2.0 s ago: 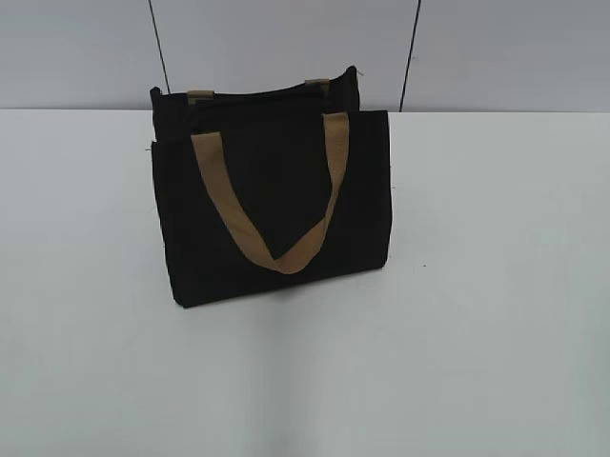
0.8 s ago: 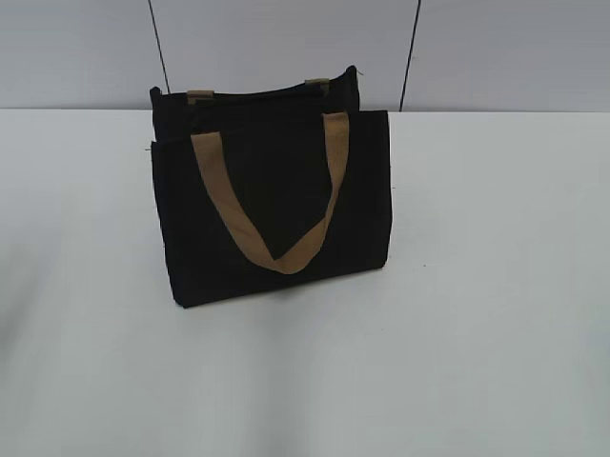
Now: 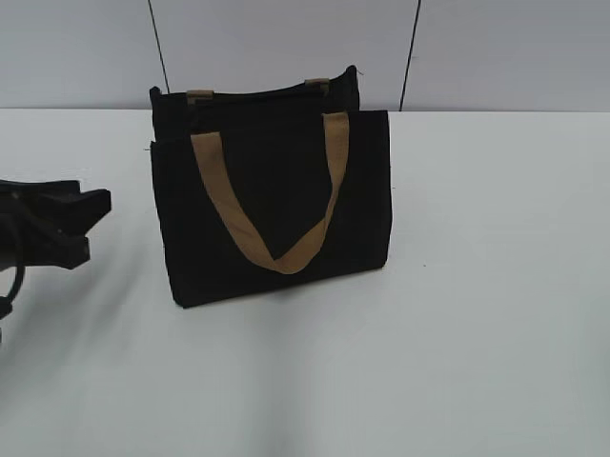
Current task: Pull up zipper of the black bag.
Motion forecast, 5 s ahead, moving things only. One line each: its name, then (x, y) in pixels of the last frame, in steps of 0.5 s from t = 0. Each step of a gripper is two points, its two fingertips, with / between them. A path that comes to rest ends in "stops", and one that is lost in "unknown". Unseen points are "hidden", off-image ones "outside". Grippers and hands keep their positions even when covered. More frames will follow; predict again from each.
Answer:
metal zipper pull with ring: hidden hidden hidden hidden (143, 128) (145, 117) (146, 113) (148, 113) stops
robot's left gripper: (81, 189)/(107, 198) (156, 214)/(178, 227) (179, 211)/(193, 221) (188, 204)/(197, 211) (165, 176)/(167, 177) (101, 82)/(103, 83) (105, 79)/(107, 80) (107, 73)/(109, 74) stops
robot's right gripper: outside outside outside outside outside outside outside outside (405, 195)/(437, 151) (234, 149)/(265, 116) (156, 115)/(192, 96)

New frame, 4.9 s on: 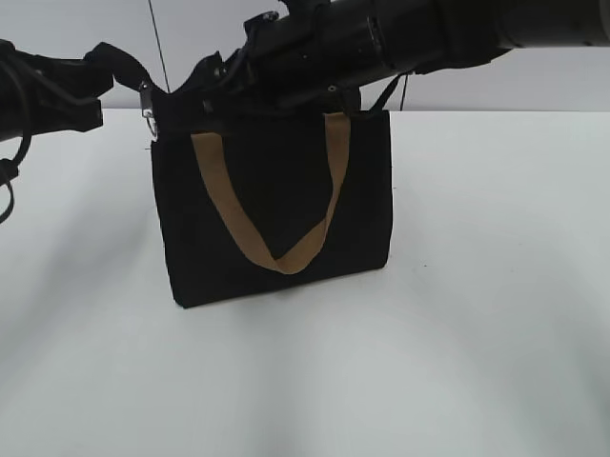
metal zipper pull with ring: (149, 109) (147, 106) (147, 105) (147, 103) (153, 96) (154, 91) (176, 89) (221, 86) (267, 84) (301, 86) (331, 89)
robot's left gripper: (104, 72)/(106, 73) (102, 71)/(104, 71) (103, 67)/(105, 67) (104, 64)/(106, 64) (106, 51)/(108, 51) (110, 53)/(112, 53) (103, 123)/(104, 123) (95, 135)/(97, 135) (79, 142)/(80, 142) stops
robot's right gripper: (163, 115)/(199, 95) (148, 131)/(172, 118) (146, 125)/(171, 114) (138, 134)/(163, 123) (145, 122)/(168, 114) (165, 110)/(165, 110) (165, 99)/(165, 99) (211, 114)/(211, 114) (270, 97)/(270, 97) (344, 84)/(344, 84) (348, 95)/(348, 95)

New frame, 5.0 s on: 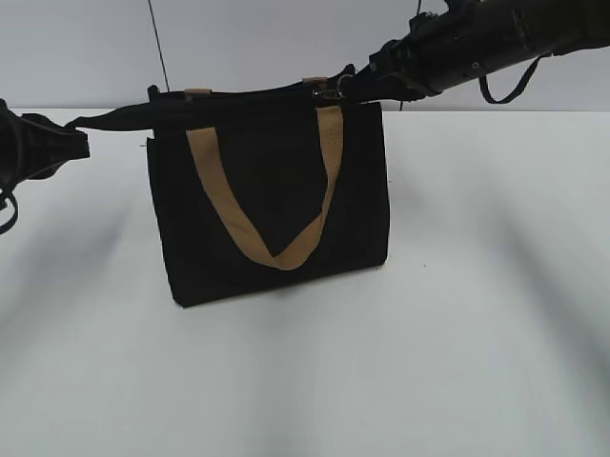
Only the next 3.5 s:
metal zipper pull with ring: (334, 89) (329, 101) stops
robot's left gripper: (78, 142)/(80, 142) (58, 155)/(97, 152) outside/(42, 178) outside outside stops
robot's right gripper: (348, 95)/(348, 95) (342, 85)/(367, 77) (366, 120)/(394, 100) (462, 231)/(493, 196) outside outside stops

